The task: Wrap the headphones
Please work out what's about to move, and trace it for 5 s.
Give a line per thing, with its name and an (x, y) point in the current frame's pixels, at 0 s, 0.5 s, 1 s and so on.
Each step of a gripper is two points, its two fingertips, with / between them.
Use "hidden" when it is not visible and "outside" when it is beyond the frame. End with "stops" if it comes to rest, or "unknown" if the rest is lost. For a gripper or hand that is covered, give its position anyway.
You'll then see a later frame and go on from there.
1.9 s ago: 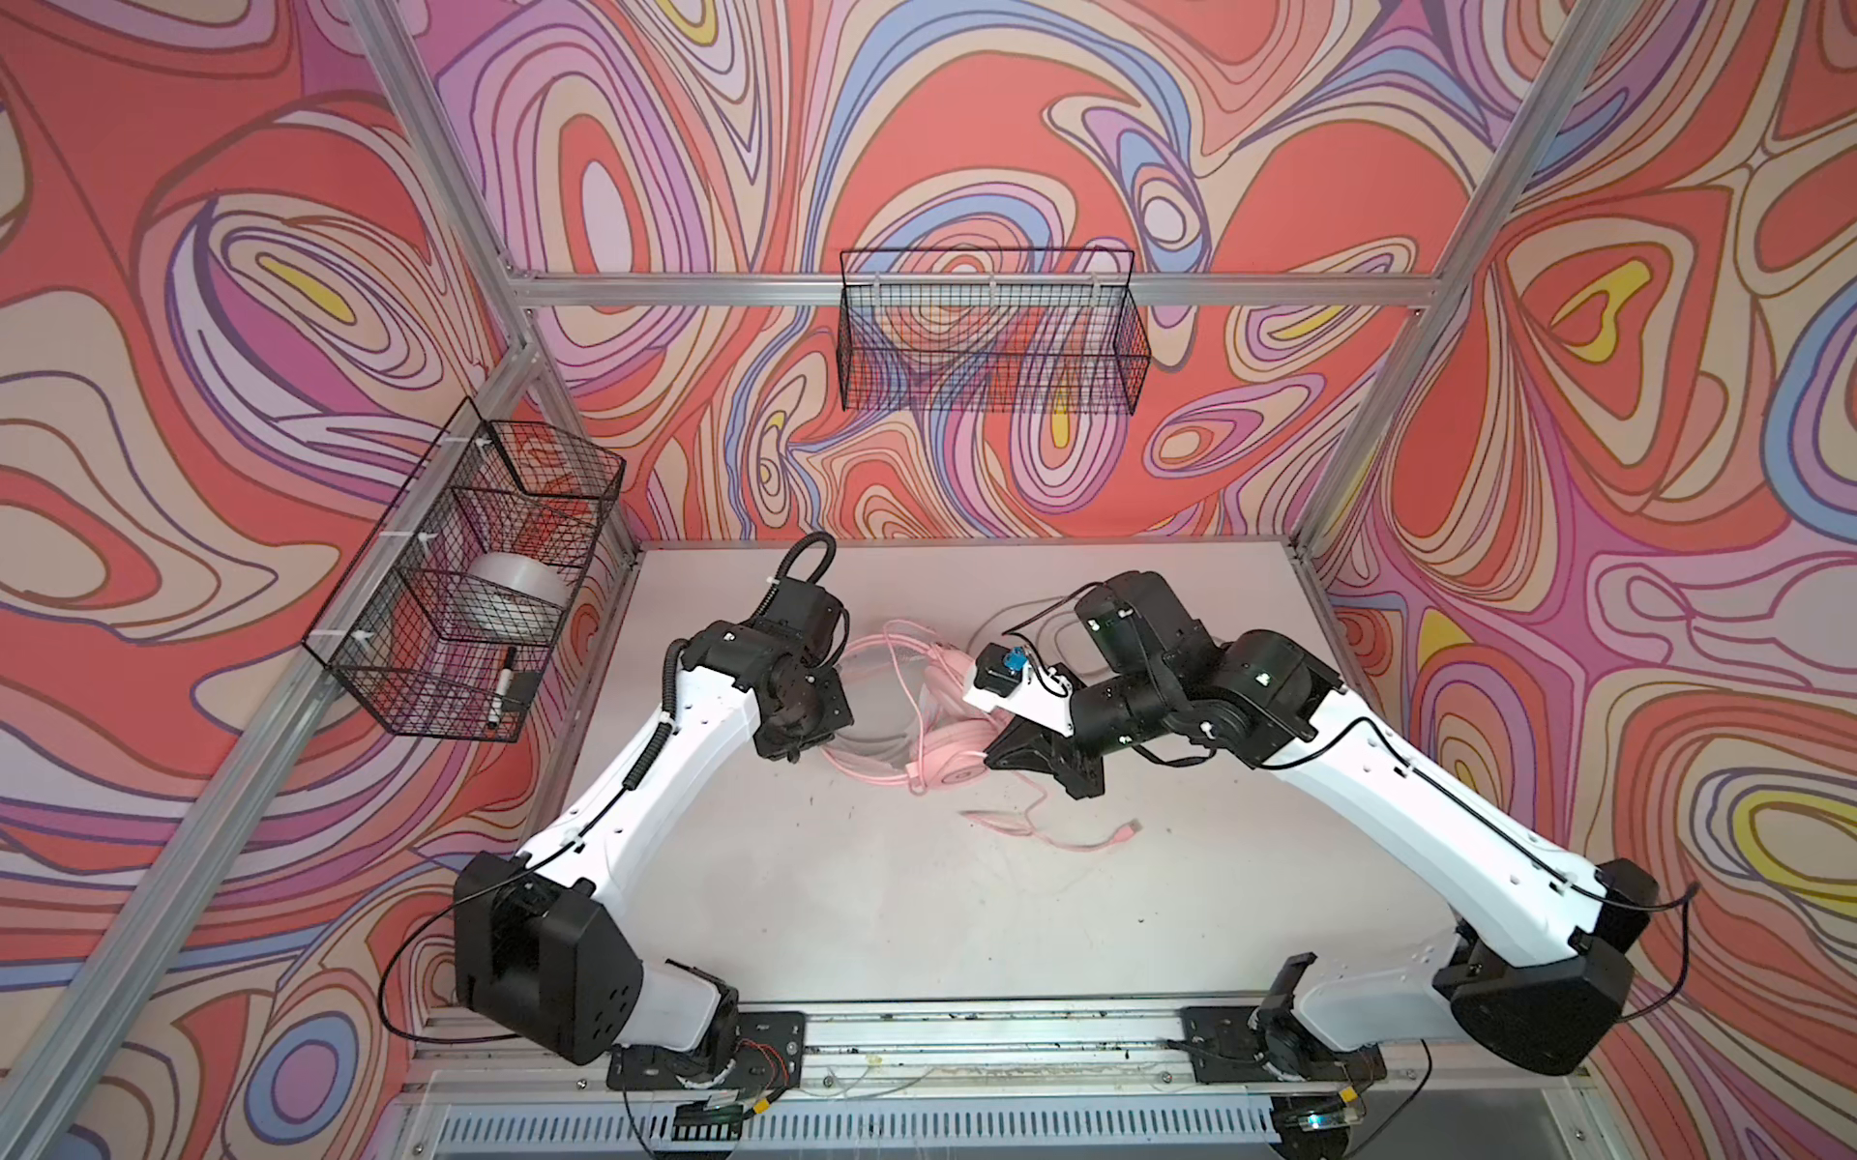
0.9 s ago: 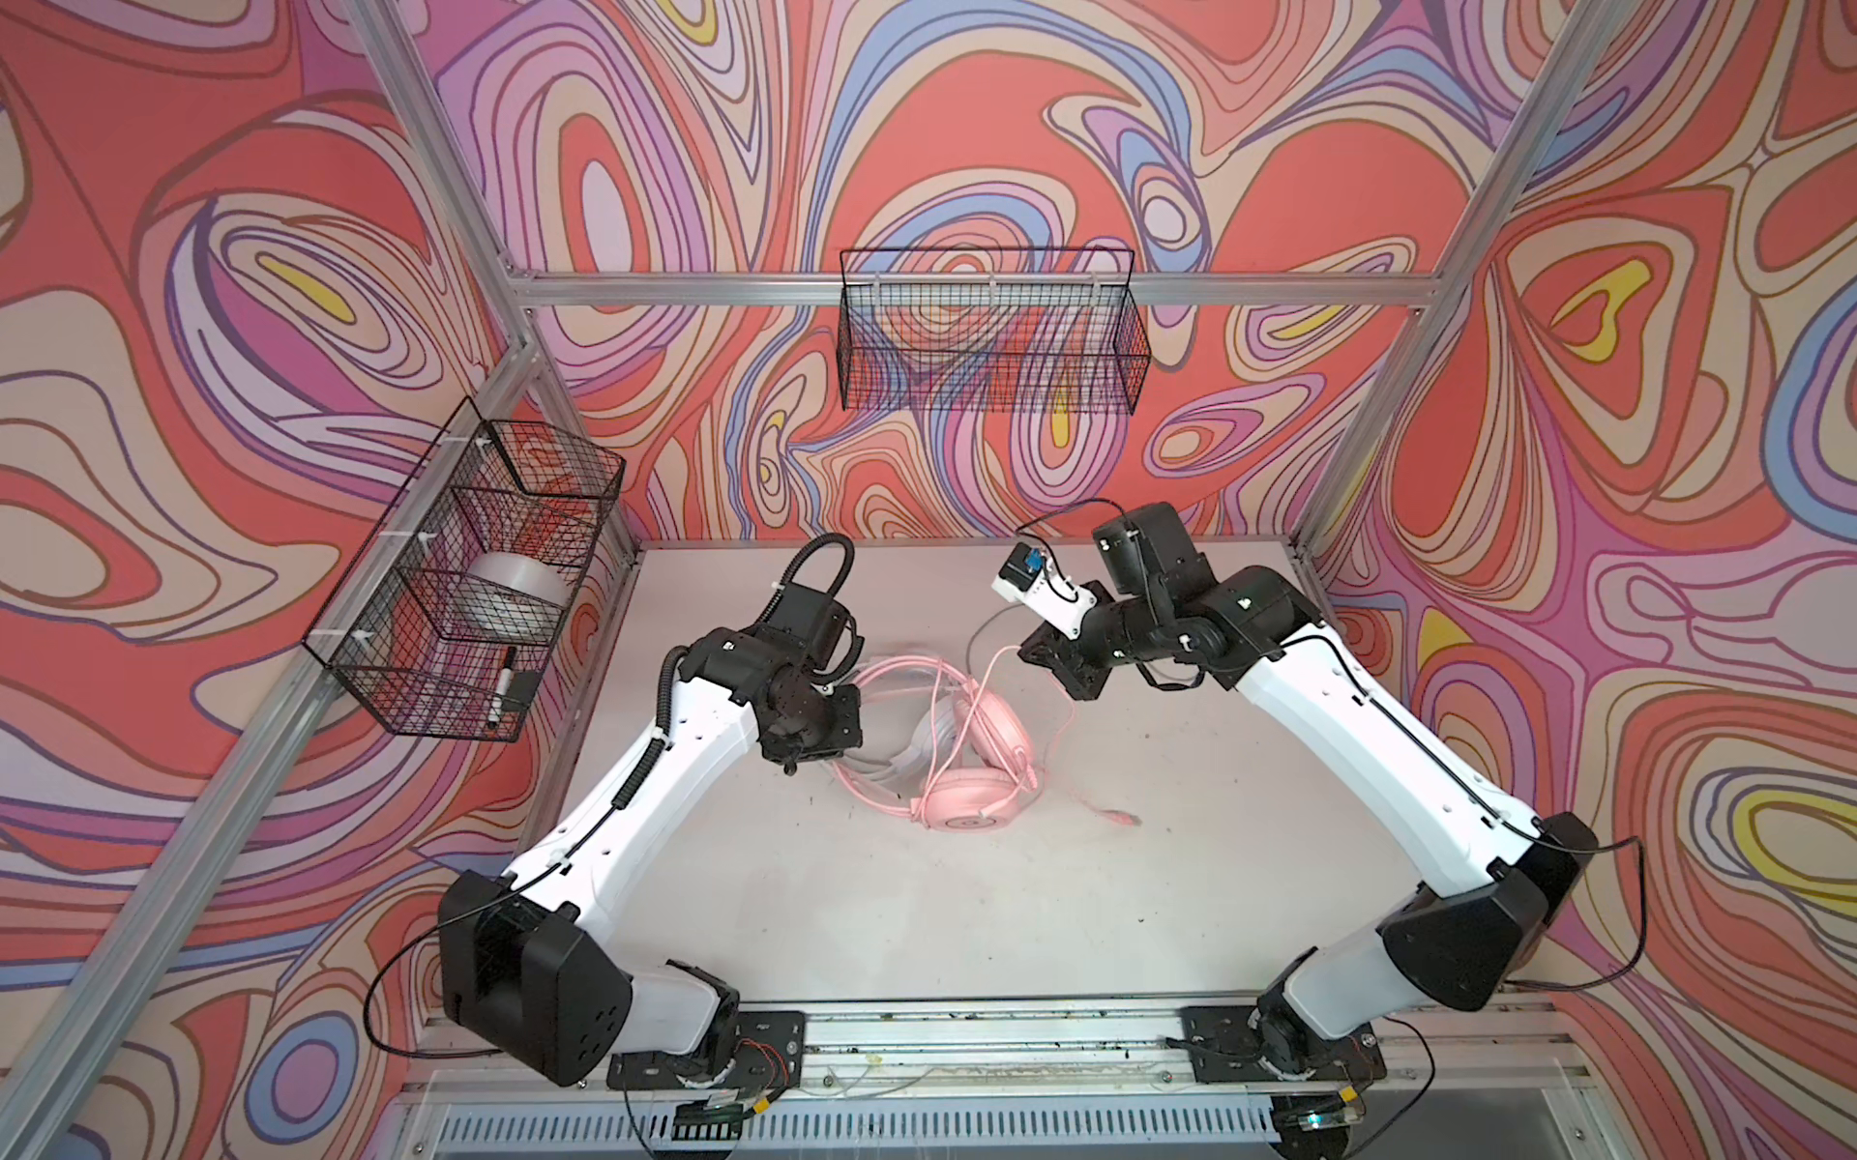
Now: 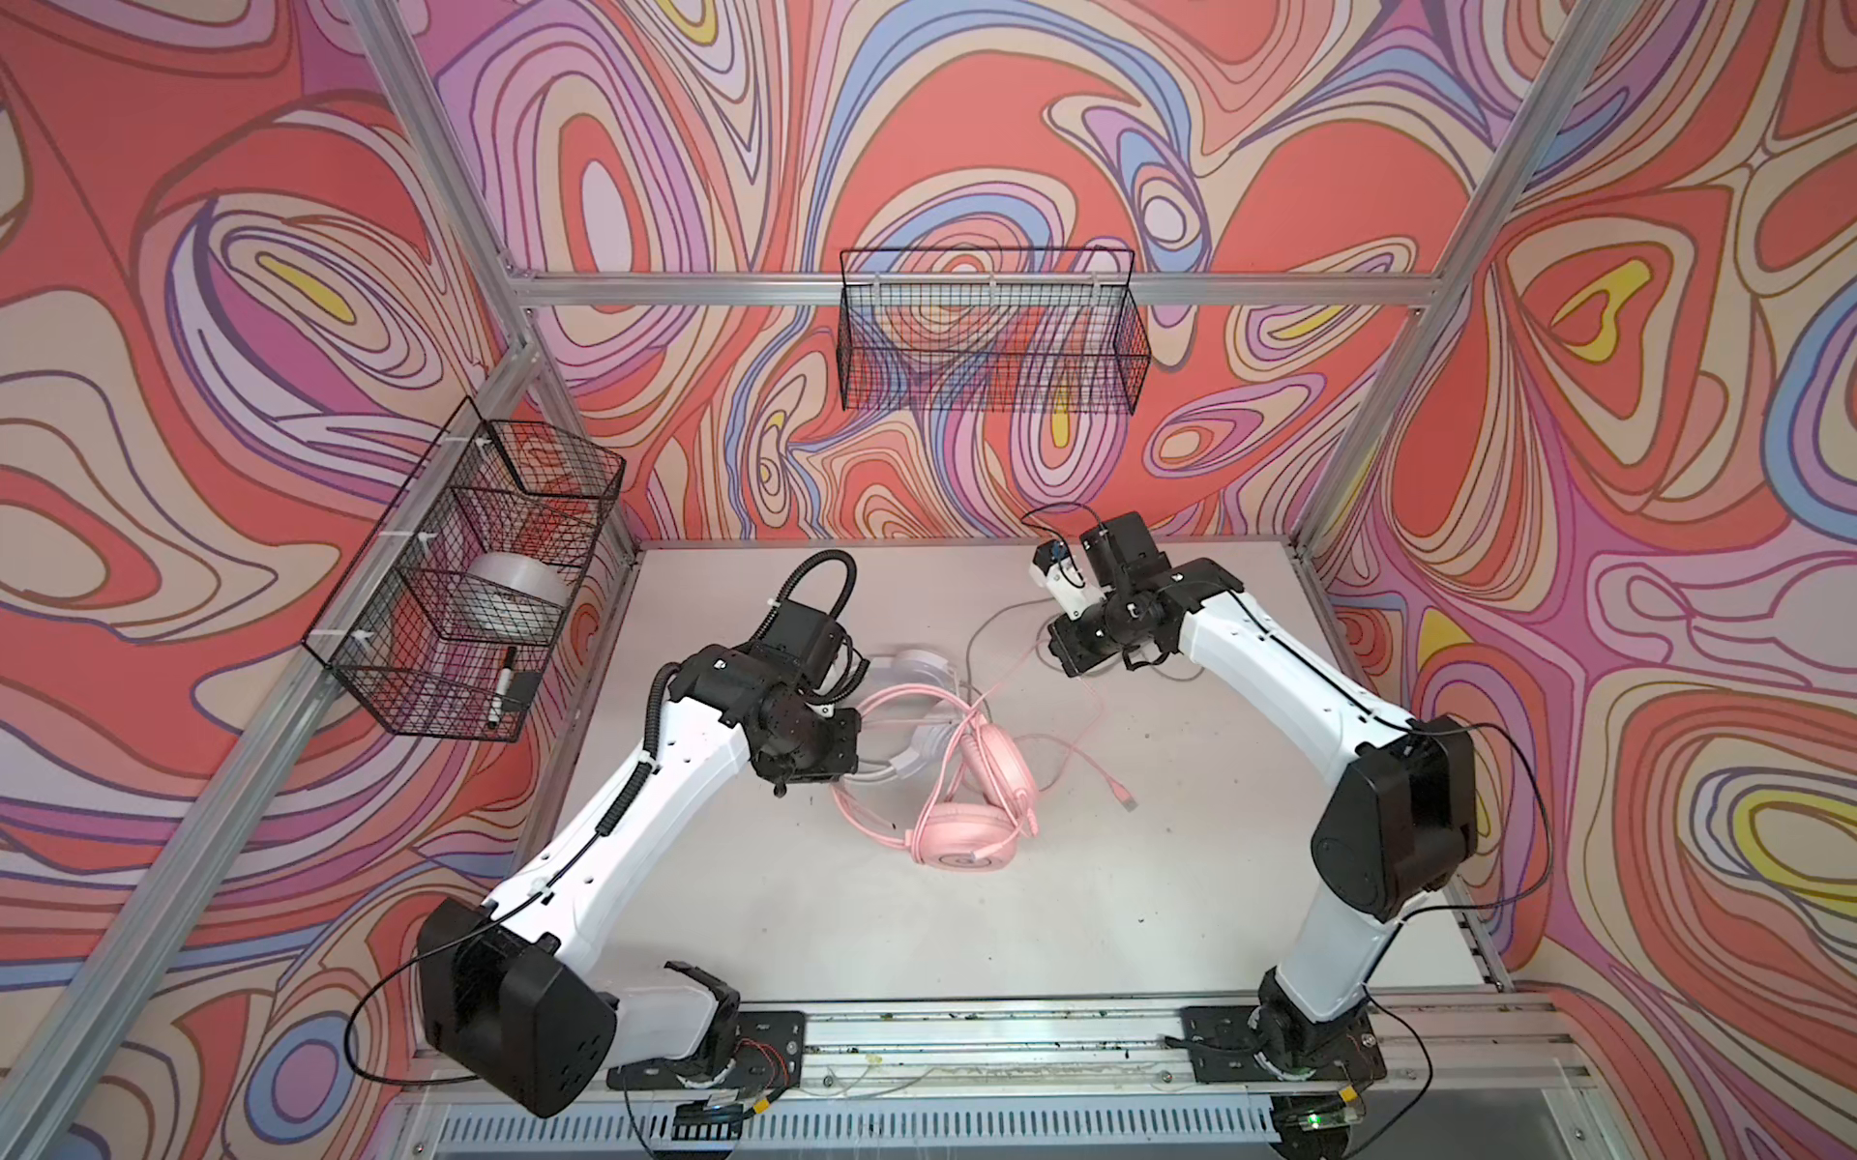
pink headphones with cable: (946, 780) (949, 792) (952, 797) (955, 794) (957, 792) (957, 789) (957, 789) (960, 772) (952, 711) (942, 670) (938, 666)
robot's left gripper: (843, 768)/(846, 768) (842, 781)/(844, 780) (846, 786)/(849, 786) (852, 785)/(854, 785) (857, 782)/(859, 781) (857, 780)/(860, 780) (857, 783)/(859, 783) (860, 778)/(863, 778) (847, 725)/(849, 724) (837, 689)/(839, 688) (833, 690)/(836, 689)
robot's right gripper: (1055, 648)/(1056, 647) (1036, 681)/(1037, 680) (1055, 689)/(1077, 683) (1107, 748)/(1134, 743) (1112, 770)/(1142, 766) (1110, 780)/(1139, 777) (1108, 790)/(1133, 788) (1110, 795)/(1119, 794) (1105, 775)/(1113, 774) (1088, 782)/(1095, 777) (1058, 844)/(1062, 834)

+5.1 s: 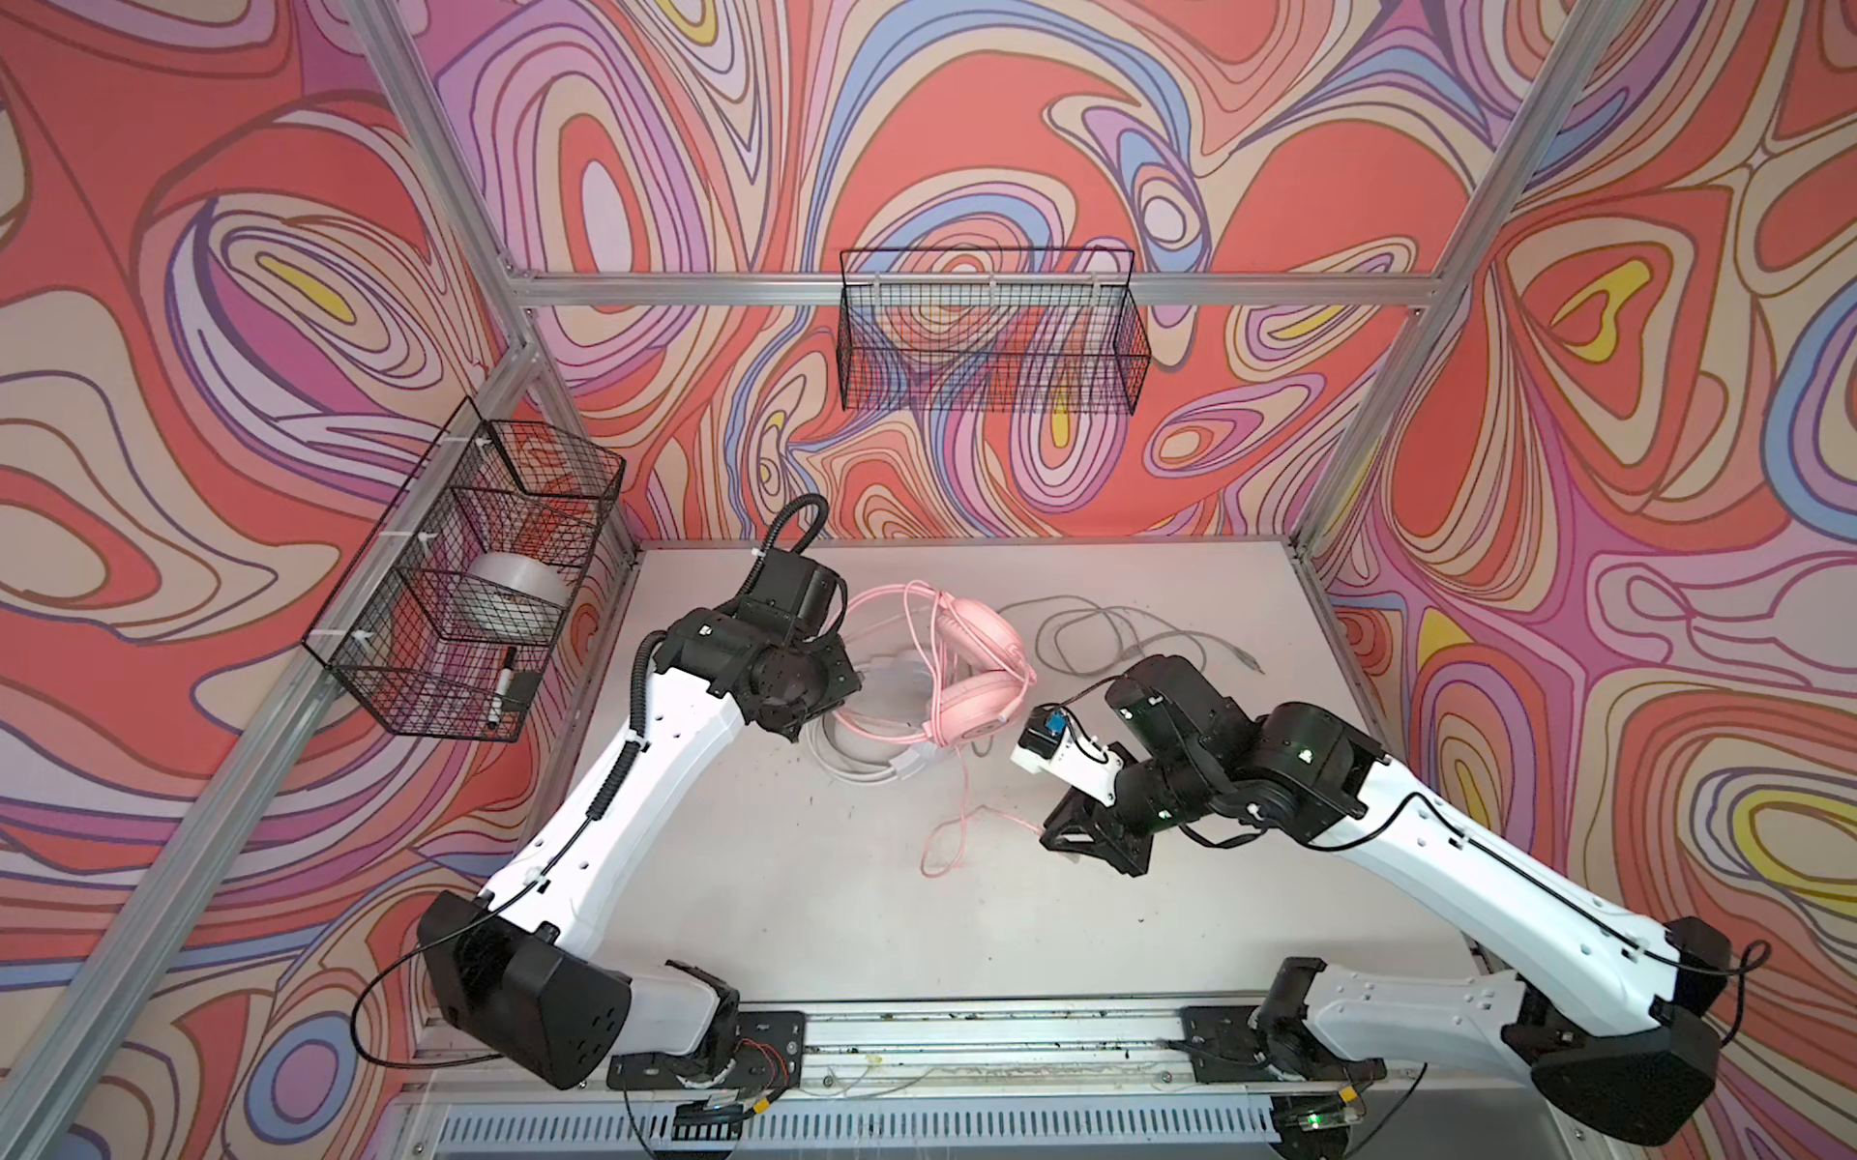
pink headphones with cable: (937, 667) (938, 695) (943, 726) (948, 752) (958, 770) (961, 777) (964, 776) (969, 742) (963, 699) (957, 669) (957, 659)
robot's left gripper: (833, 692)/(836, 691) (837, 723)/(839, 722) (838, 744)/(841, 744) (845, 757)/(848, 756) (856, 764)/(858, 764) (860, 764)/(863, 764) (863, 771)/(866, 771) (867, 755)/(870, 754) (860, 732)/(863, 730) (862, 702)/(864, 700) (860, 696)/(862, 695)
robot's right gripper: (1045, 841)/(1048, 831) (989, 782)/(991, 771) (1012, 661)/(1018, 652) (1028, 589)/(1036, 583) (1030, 552)/(1037, 549) (1109, 550)/(1118, 549) (1130, 640)/(1139, 639) (1115, 687)/(1123, 684) (1098, 739)/(1106, 735) (1074, 776)/(1081, 770) (1060, 802)/(1066, 794)

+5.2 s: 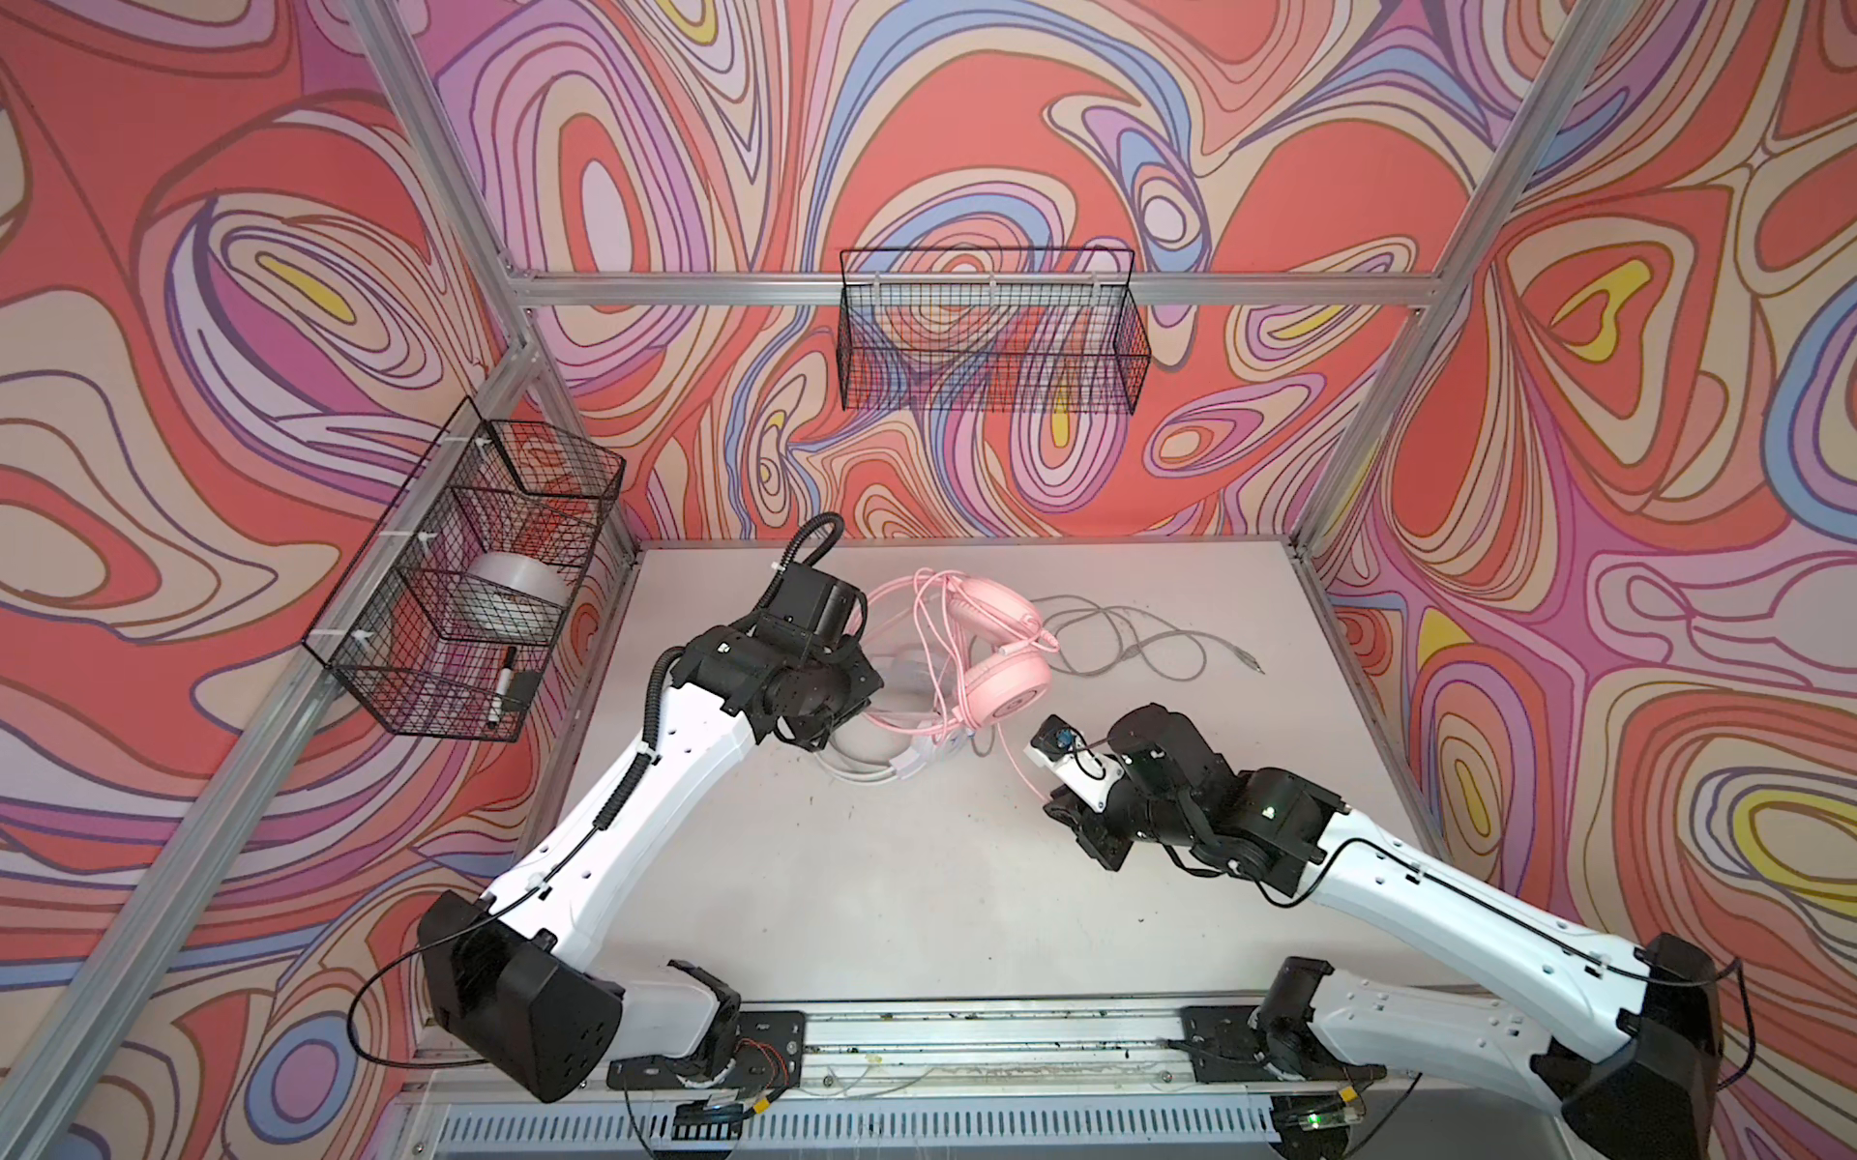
pink headphones with cable: (957, 655) (954, 656) (950, 669) (949, 682) (955, 711) (962, 741) (967, 758) (969, 761) (971, 768) stops
robot's left gripper: (860, 695)/(863, 693) (861, 694)/(863, 692) (857, 705)/(860, 703) (854, 713)/(857, 711) (851, 730)/(853, 729) (861, 752)/(864, 751) (872, 763)/(875, 763) (878, 767)/(880, 766) (881, 775)/(883, 775) stops
robot's right gripper: (1048, 808)/(1053, 799) (997, 811)/(1001, 801) (974, 790)/(979, 780) (939, 774)/(946, 767) (945, 764)/(951, 755) (938, 770)/(941, 759) (932, 777)/(934, 766) (928, 778)/(931, 759) (936, 770)/(943, 743) (940, 768)/(952, 732) (950, 756)/(968, 718)

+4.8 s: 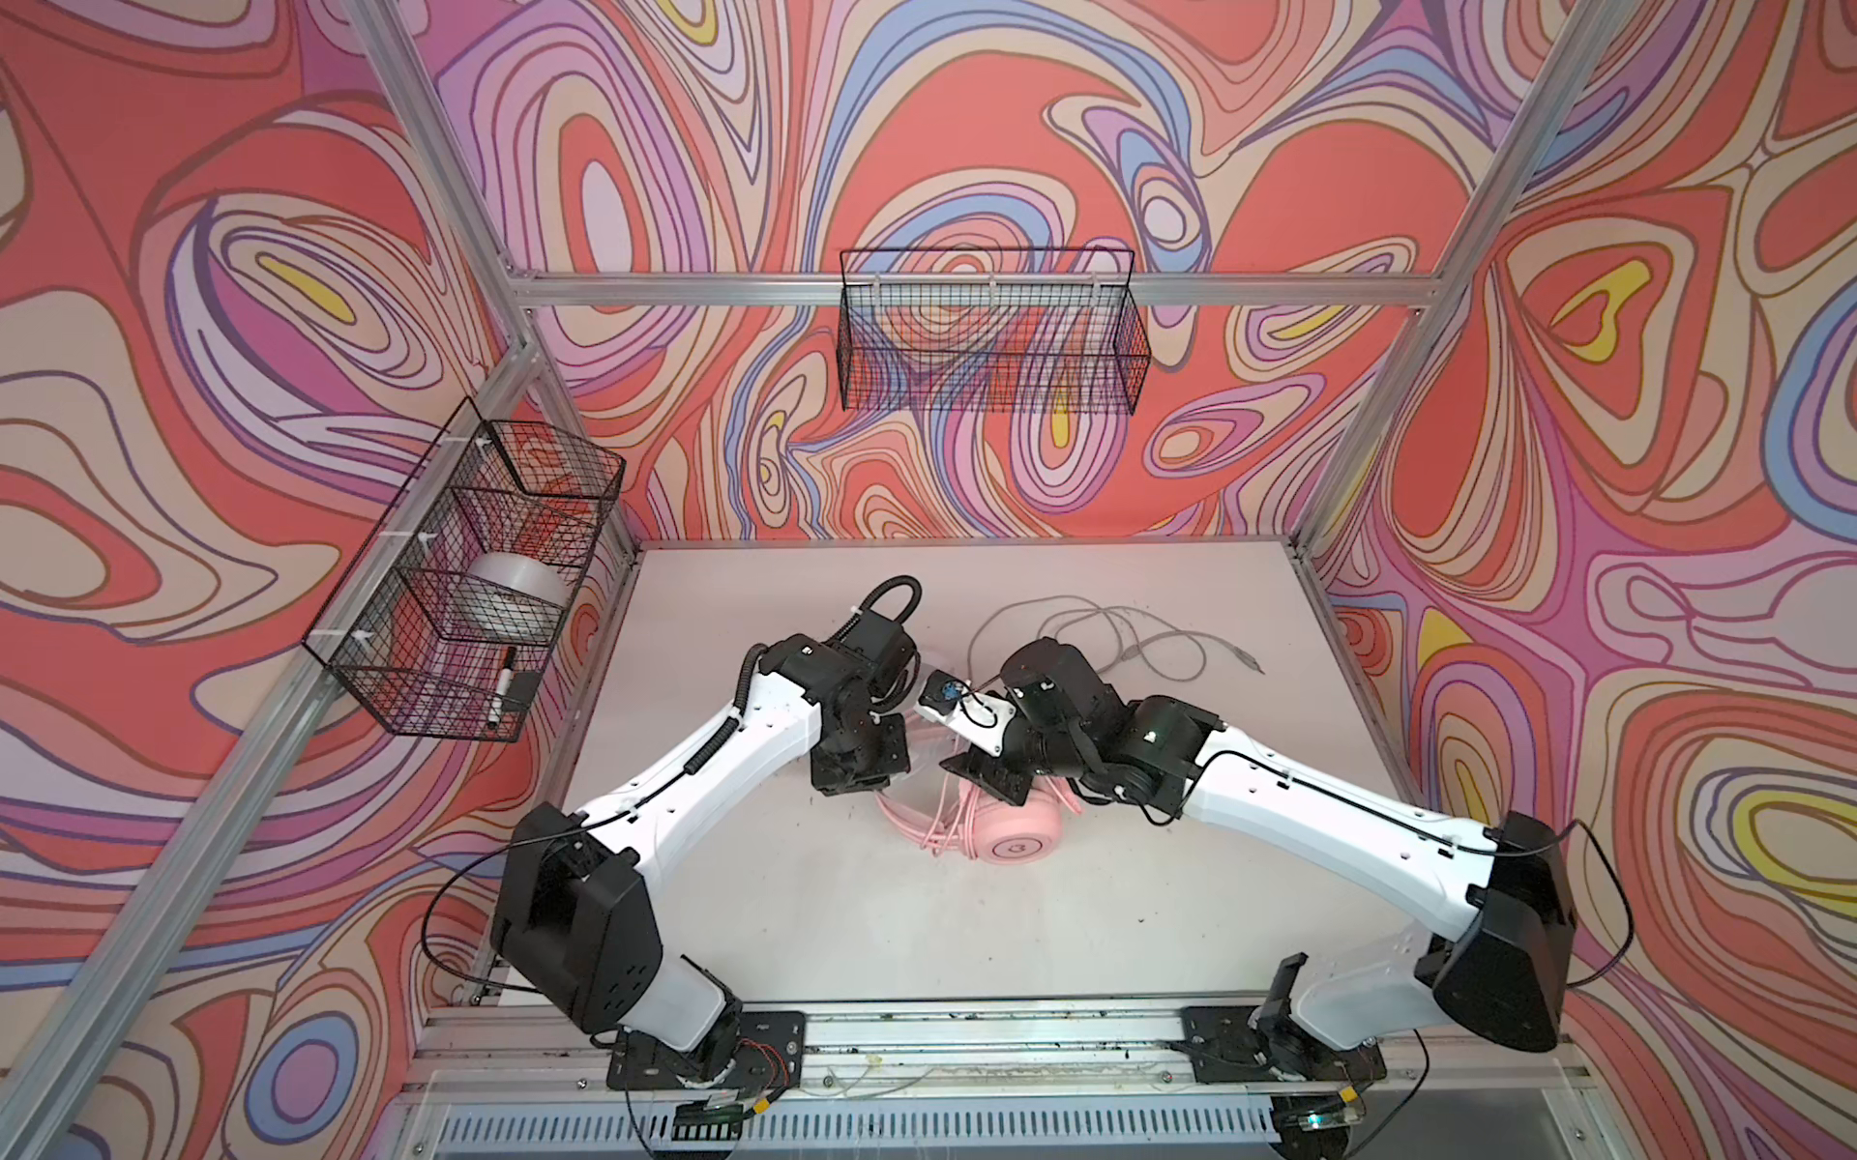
robot's right gripper: (944, 763)/(960, 725) (965, 745)/(983, 712) (972, 769)/(973, 768) (965, 782)/(966, 781) (962, 764)/(978, 750) (1023, 736)/(1070, 702) (1068, 768)/(1118, 736) (1042, 817)/(1079, 787) (1015, 883)/(1047, 848) (1005, 924)/(1049, 904) (998, 936)/(1037, 931)

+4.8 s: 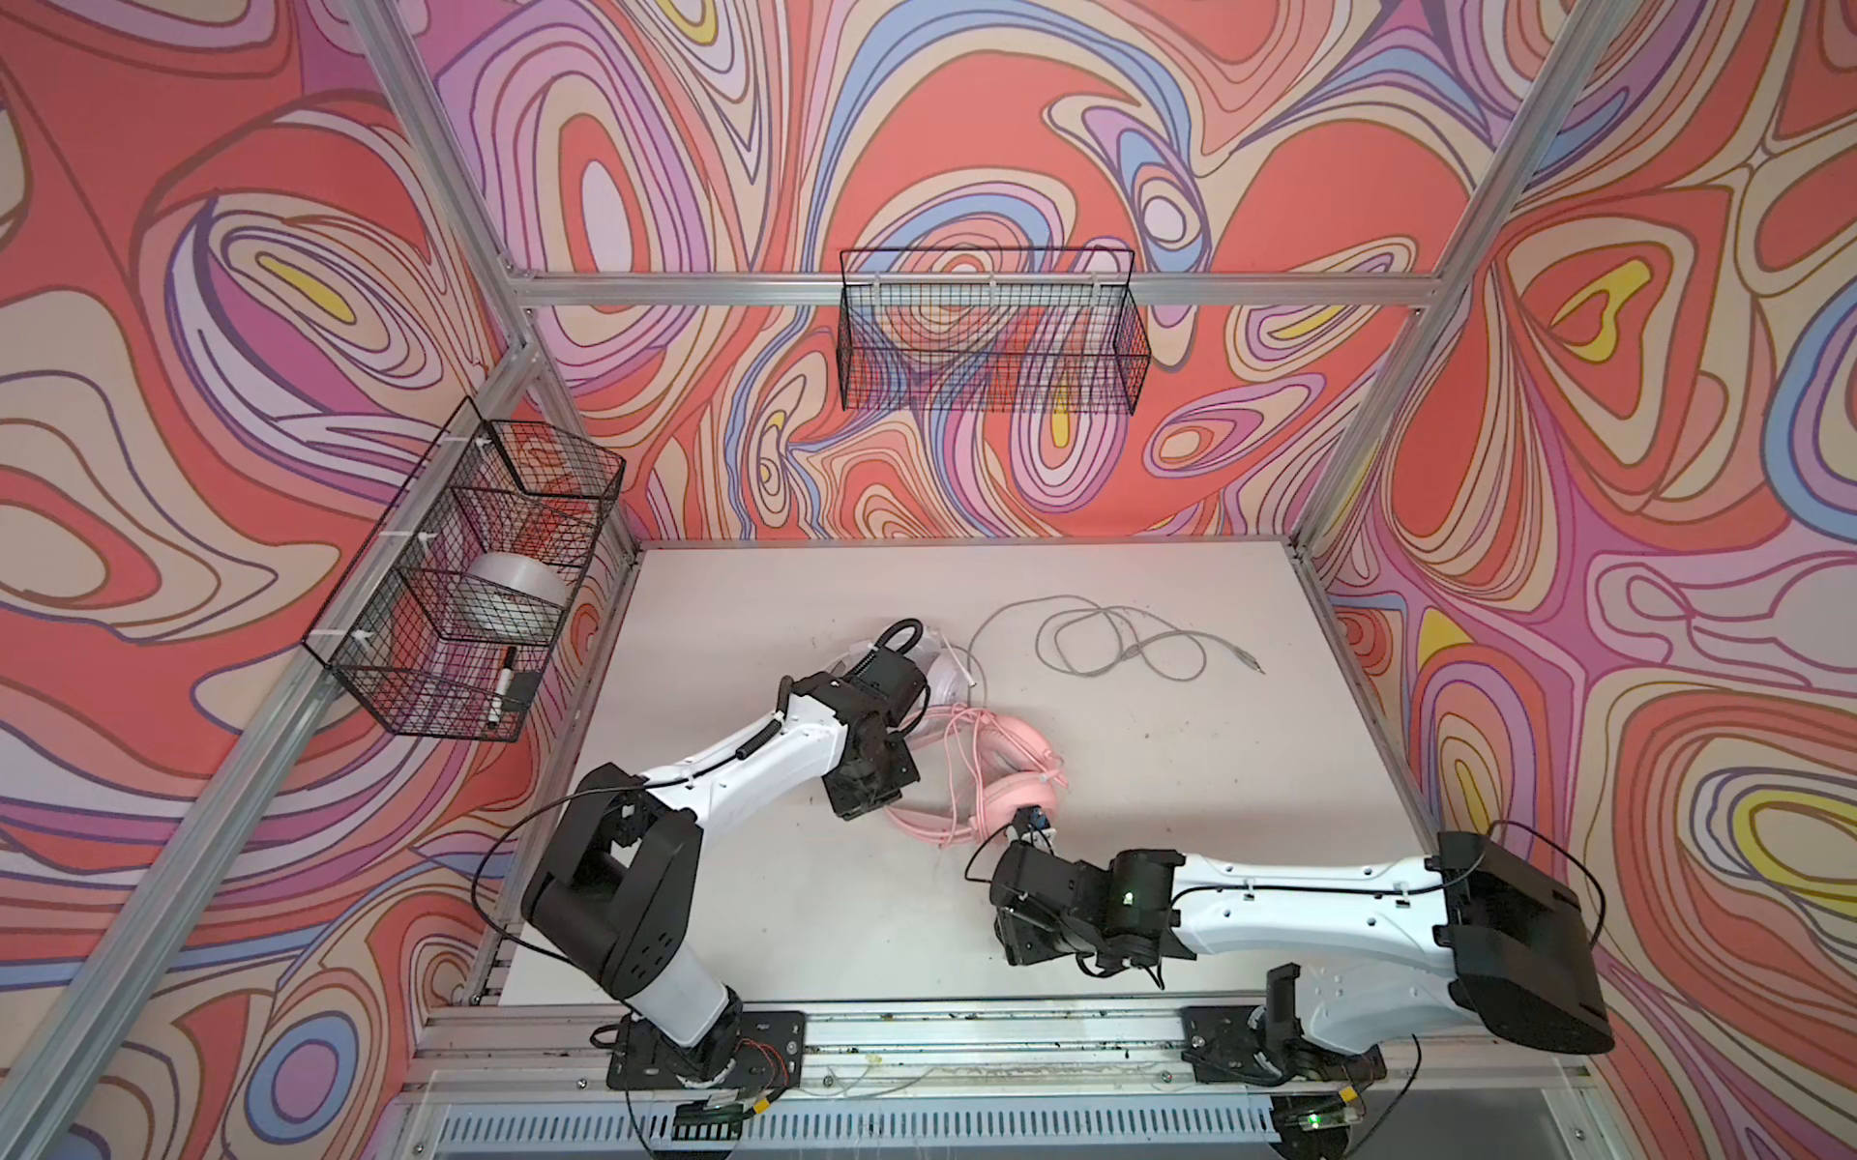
pink headphones with cable: (972, 777) (972, 777) (980, 780) (988, 783) (999, 784) (1001, 795) (1001, 800) (1001, 808) (1001, 816) stops
robot's left gripper: (885, 801)/(887, 800) (885, 801)/(887, 800) (886, 802)/(888, 801) (897, 808)/(899, 807) (905, 806)/(907, 805) (908, 814)/(911, 813) (911, 817)/(914, 816) (911, 826)/(914, 825) (913, 830)/(915, 829) (911, 835)/(913, 834) (910, 845)/(912, 844)
robot's right gripper: (998, 929)/(1041, 919) (996, 944)/(1027, 942) (1017, 948)/(1027, 947) (1011, 931)/(1020, 925) (971, 911)/(979, 905) (977, 844)/(986, 841) (972, 830)/(981, 830) (960, 814)/(982, 816) (960, 809)/(985, 811) (969, 807)/(999, 809) (993, 793)/(1022, 786)

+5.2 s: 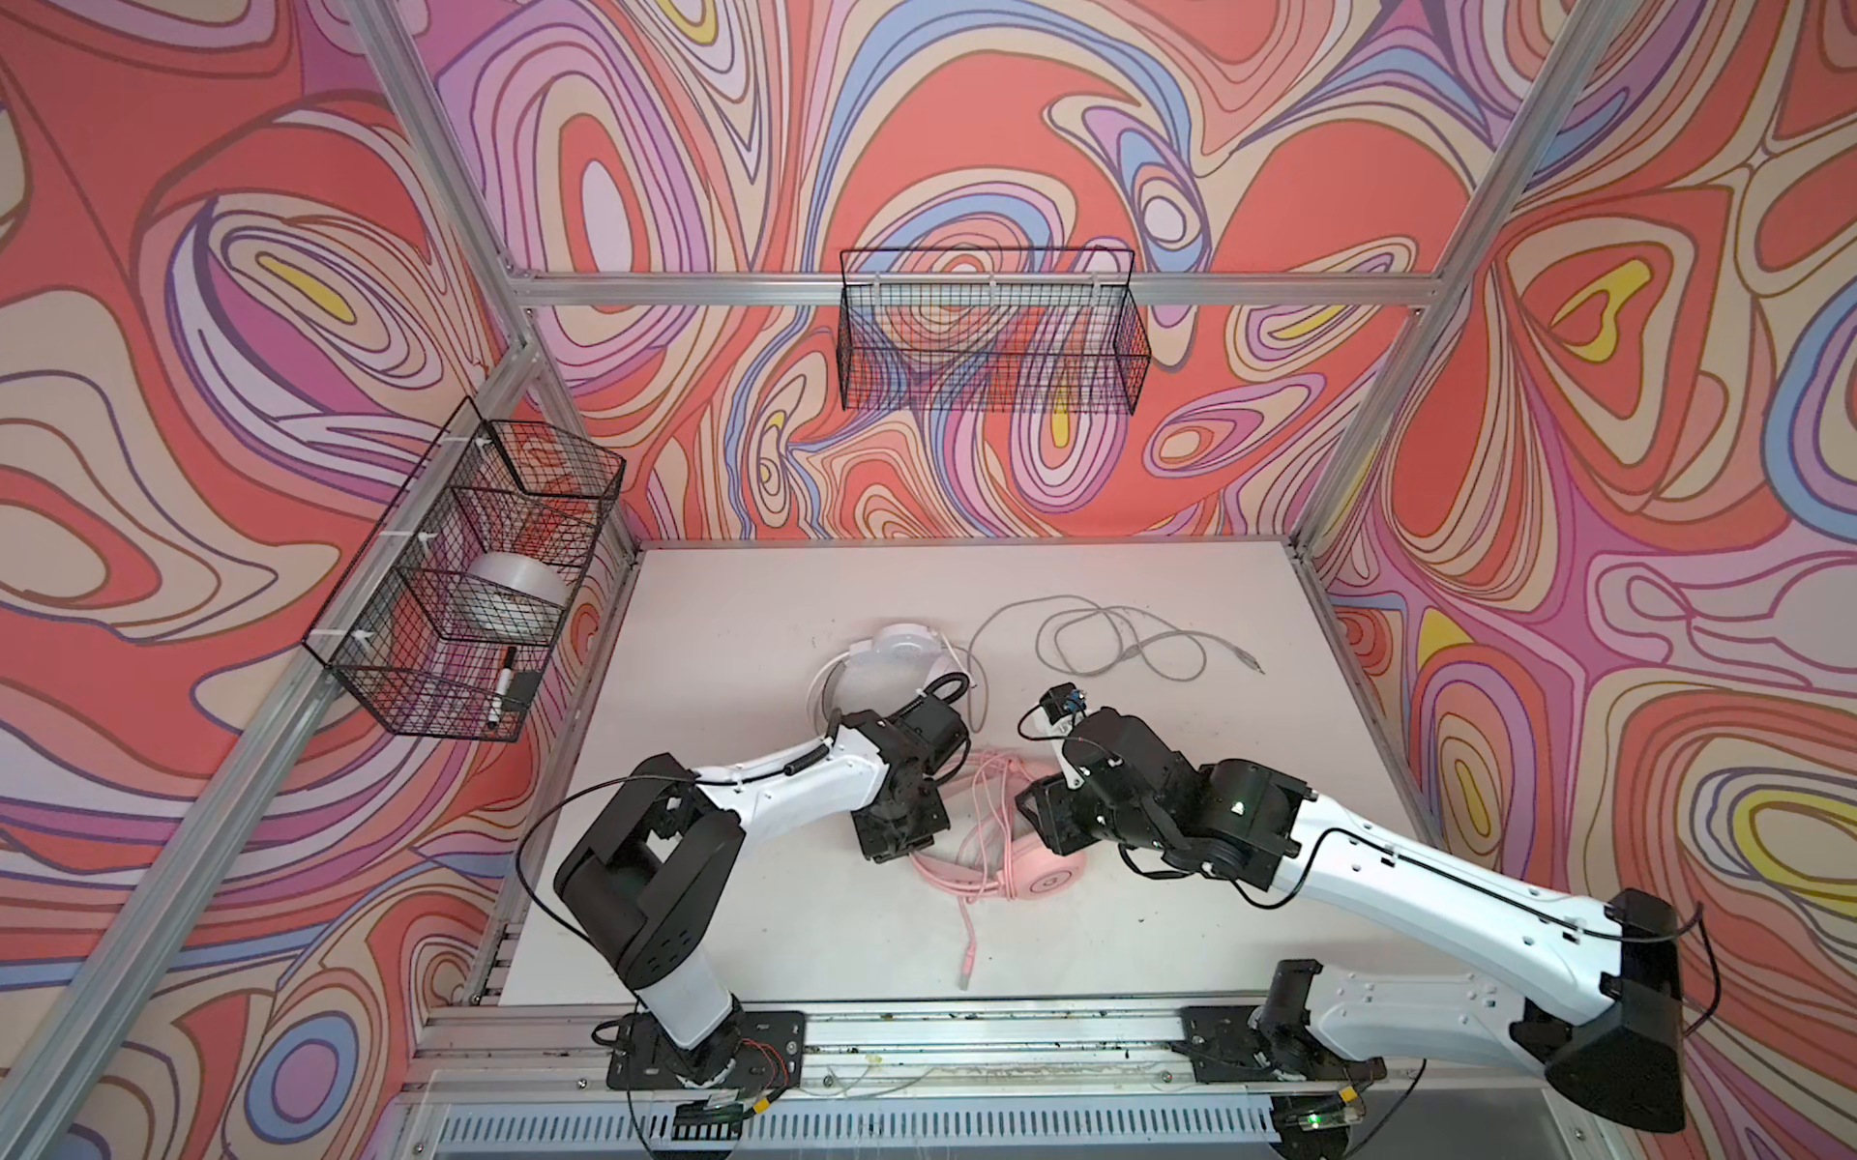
robot's left gripper: (909, 851)/(917, 848) (903, 861)/(934, 849) (891, 858)/(951, 834) (890, 851)/(960, 824) (899, 821)/(970, 796) (865, 793)/(936, 767) (772, 804)/(844, 765) (769, 826)/(841, 787) (773, 833)/(845, 795) (786, 835)/(857, 797) (816, 831)/(879, 799)
robot's right gripper: (1018, 801)/(1047, 789) (1042, 821)/(1067, 801) (1052, 857)/(1067, 826) (1037, 867)/(1047, 831) (1034, 895)/(1034, 852) (1020, 938)/(1008, 891) (1007, 953)/(986, 915) (991, 961)/(969, 931) (985, 972)/(964, 947) (970, 971)/(965, 963) (962, 967)/(960, 961)

